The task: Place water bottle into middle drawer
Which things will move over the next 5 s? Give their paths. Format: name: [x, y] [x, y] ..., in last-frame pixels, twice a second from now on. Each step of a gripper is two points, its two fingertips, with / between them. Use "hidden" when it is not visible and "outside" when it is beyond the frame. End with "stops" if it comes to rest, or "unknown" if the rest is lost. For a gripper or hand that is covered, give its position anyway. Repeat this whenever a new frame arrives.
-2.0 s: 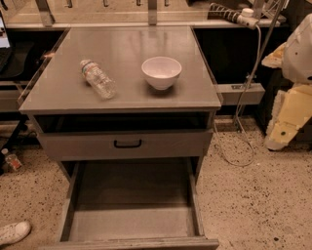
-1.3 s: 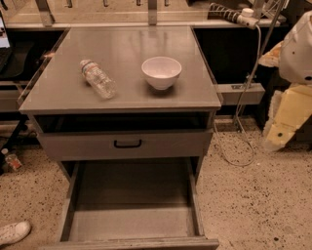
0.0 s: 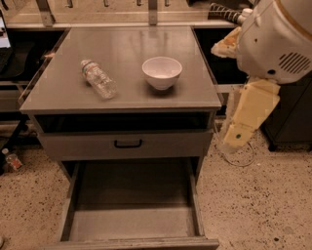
robot gripper with yellow fingers: [226, 149]/[213, 51] [196, 120]/[197, 42] [175, 102]/[178, 37] [169, 104]/[174, 40] [154, 103]/[160, 42] [135, 100]/[142, 42] [115, 102]/[123, 45] [108, 105]/[116, 48] [99, 101]/[110, 48] [89, 92]/[105, 45] [86, 89]/[104, 43]

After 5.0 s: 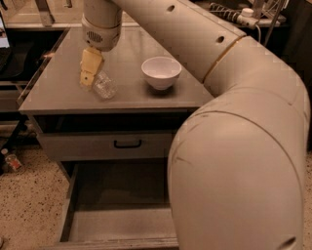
robot gripper with yellow fingers: [86, 89]/[104, 43] [79, 90]/[104, 47] [76, 90]/[106, 51] [75, 90]/[109, 56] [78, 90]/[109, 60] [83, 91]/[108, 64] [88, 91]/[107, 68] [92, 88]/[104, 72] [93, 87]/[103, 72] [94, 89]/[105, 74] [97, 96]/[108, 81]

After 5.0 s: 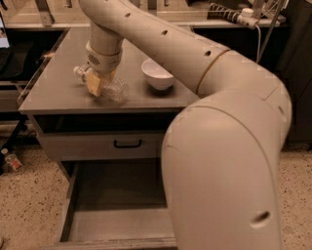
clear plastic water bottle: [102, 83] [103, 92] [108, 100] [111, 113] [115, 142] [112, 159] [109, 176] [105, 192] [101, 208] [105, 205] [110, 202]
robot gripper with yellow fingers: [97, 96]/[108, 81] [97, 106]/[109, 90] [101, 115]/[113, 98] [103, 128]/[115, 111] [105, 157]/[118, 139] [101, 173]/[115, 156] [97, 189]/[111, 173] [94, 204]/[107, 189] [91, 219]/[104, 205] [95, 215]/[107, 202] [100, 212]/[113, 200]

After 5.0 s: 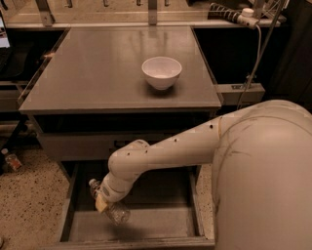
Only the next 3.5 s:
clear plastic water bottle: [110, 202] [114, 205] [117, 206] [119, 207] stops
robot gripper with yellow fingers: [100, 212]/[113, 200] [105, 214]/[117, 202] [108, 215]/[119, 204] [111, 216]/[122, 205] [113, 216]/[124, 206] stops

